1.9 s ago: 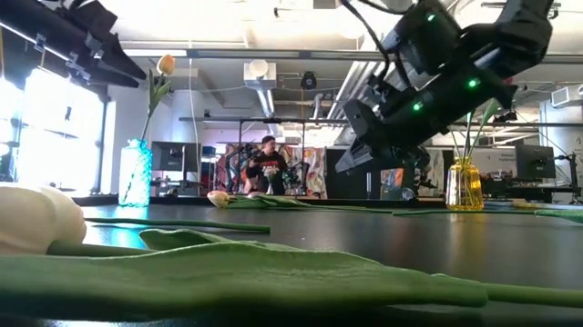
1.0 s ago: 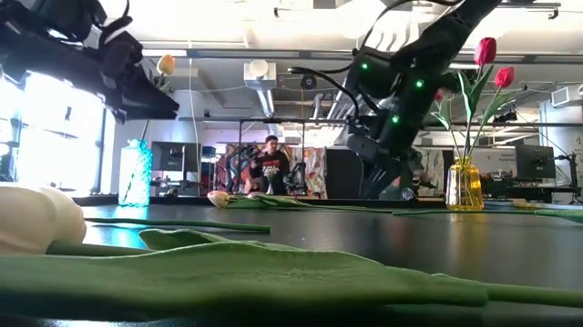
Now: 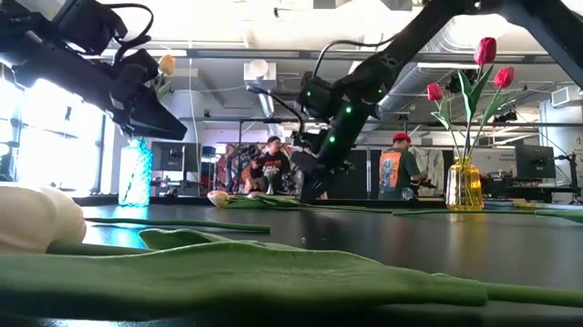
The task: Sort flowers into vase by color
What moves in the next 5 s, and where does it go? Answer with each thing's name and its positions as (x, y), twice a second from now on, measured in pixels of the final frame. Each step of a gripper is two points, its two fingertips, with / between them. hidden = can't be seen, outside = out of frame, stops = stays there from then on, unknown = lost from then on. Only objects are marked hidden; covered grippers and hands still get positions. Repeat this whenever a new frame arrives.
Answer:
peach tulip: (266, 203) (242, 206) (231, 209) (231, 209) (231, 209) (235, 206) (244, 160) (242, 95) (241, 50) (239, 35) (238, 38)
left gripper: (182, 138)/(188, 129) (182, 138)/(188, 129) (182, 138)/(188, 129) (182, 138)/(188, 129) (181, 141)/(186, 132) (177, 145)/(182, 137) (177, 134)/(182, 124) (192, 95)/(193, 80) (210, 51)/(204, 35) (230, 31)/(222, 14) (242, 33)/(239, 20)
right gripper: (308, 205)/(301, 203) (303, 192)/(297, 188) (302, 191)/(294, 188) (266, 183)/(258, 179) (243, 204)/(232, 200) (236, 211)/(231, 209) (248, 164)/(243, 161) (253, 101)/(249, 98) (247, 56)/(245, 51) (241, 36)/(239, 31) (242, 43)/(239, 38)

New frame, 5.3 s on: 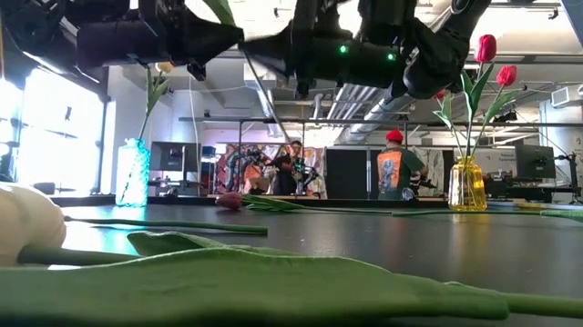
peach tulip: (237, 41) (194, 56) (173, 54) (152, 52) (138, 55) (139, 77) (136, 107) (138, 106) stops
peach tulip: (242, 280) (242, 280) (242, 280) (242, 280) (242, 280) (242, 280) (242, 280) (242, 280) (242, 280) (242, 280) (253, 261)
left gripper: (243, 38)/(242, 31) (204, 73)/(206, 68) (180, 66)/(183, 61) (157, 58)/(160, 54) (142, 57)/(145, 54) (142, 77)/(146, 74) (127, 82)/(139, 82) (87, 43)/(97, 41) (47, 5)/(55, 0) (55, 11)/(61, 6) (75, 18)/(76, 7)
right gripper: (242, 50)/(239, 45) (260, 153)/(251, 144) (274, 169)/(265, 161) (288, 184)/(280, 179) (299, 197)/(292, 193) (298, 198)/(291, 193) (298, 198)/(291, 193) (252, 164)/(241, 150) (206, 130)/(190, 107) (333, 151)/(320, 139) (472, 292)/(411, 257)

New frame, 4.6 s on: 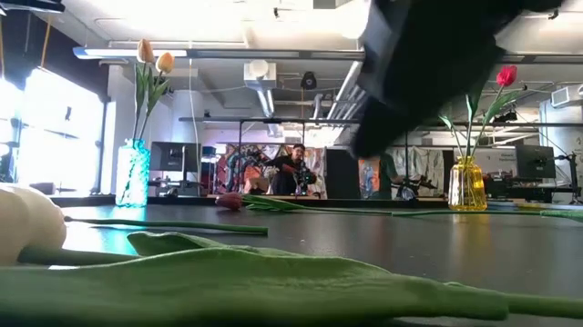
peach tulip: (242, 280) (255, 256) (247, 261) (232, 171) (206, 75) (155, 47) (150, 9) (158, 4) (158, 8) (161, 11) (162, 13)
left gripper: (60, 12)/(65, 7) (78, 19)/(78, 7) (80, 21)/(80, 10) (81, 18)/(78, 6) (85, 19)/(80, 6) (101, 37)/(95, 23) (108, 28)/(101, 15) (128, 0)/(122, 0) (153, 0)/(144, 0) (166, 0)/(160, 0) (167, 3)/(162, 1)
right gripper: (363, 158)/(352, 150) (499, 325)/(426, 283) (421, 315)/(390, 282) (306, 196)/(290, 176) (196, 74)/(188, 66) (154, 49)/(148, 42) (153, 4)/(149, 0) (162, 0)/(157, 0) (161, 3)/(157, 1) (165, 7)/(160, 4) (167, 48)/(157, 40)

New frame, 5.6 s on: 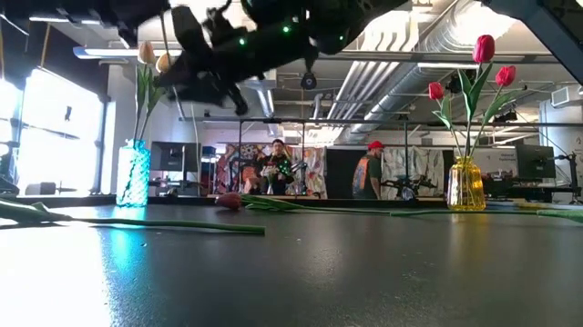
peach tulip: (162, 15) (156, 22) (149, 29) (142, 9) (126, 22) (142, 53) (142, 61) (142, 70) (142, 78) (142, 100) (141, 114)
left gripper: (169, 7)/(165, 3) (163, 15)/(161, 11) (156, 24)/(158, 19) (142, 0)/(146, 0) (134, 19)/(138, 15) (142, 48)/(146, 45) (142, 54)/(146, 51) (143, 60)/(146, 57) (143, 66)/(147, 63) (128, 49)/(139, 45) (119, 40)/(131, 34)
right gripper: (170, 97)/(153, 84) (183, 115)/(164, 105) (196, 134)/(175, 127) (193, 131)/(172, 124) (197, 136)/(176, 130) (197, 139)/(177, 133) (199, 141)/(179, 135) (200, 143)/(181, 137) (202, 145)/(183, 140) (212, 153)/(193, 148) (233, 169)/(216, 165)

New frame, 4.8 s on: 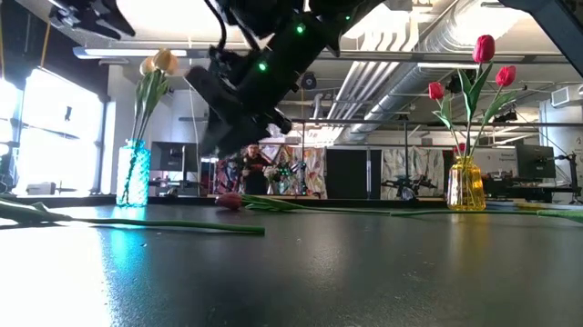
dark red tulip: (282, 204) (283, 205) (285, 205) (283, 205) (281, 205) (284, 202) (286, 198) (291, 164) (295, 124) (300, 83) (295, 48)
left gripper: (119, 38)/(135, 35) (118, 44)/(125, 32) (116, 43)/(114, 25) (115, 41)/(112, 22) (115, 39)/(109, 19) (116, 40)/(111, 20) (117, 41)/(112, 21) (140, 43)/(133, 22) (168, 46)/(160, 24) (196, 49)/(187, 26) (223, 38)/(211, 15)
right gripper: (219, 157)/(199, 153) (256, 187)/(243, 183) (283, 211)/(278, 208) (284, 212)/(280, 209) (289, 201)/(283, 198) (291, 201)/(285, 198) (293, 201)/(287, 199) (295, 166)/(290, 164) (296, 123)/(292, 119) (298, 80)/(294, 75) (292, 40)/(289, 34)

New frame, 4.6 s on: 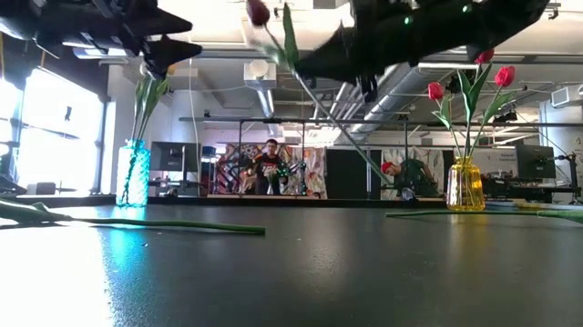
dark red tulip: (301, 74) (293, 41) (290, 24) (289, 25) hidden hidden hidden hidden hidden hidden hidden
left gripper: (201, 49)/(192, 26) (228, 35)/(216, 12) (255, 18)/(241, 3) (281, 6)/(270, 0) outside outside outside outside outside outside outside
right gripper: (298, 72)/(294, 66) (290, 32)/(287, 26) (287, 13)/(284, 7) (287, 14)/(283, 7) (291, 41)/(287, 35) (297, 82)/(293, 75) (303, 123)/(298, 116) (311, 143)/(306, 136) (316, 147)/(311, 139) (306, 144)/(301, 137) (250, 131)/(243, 123)

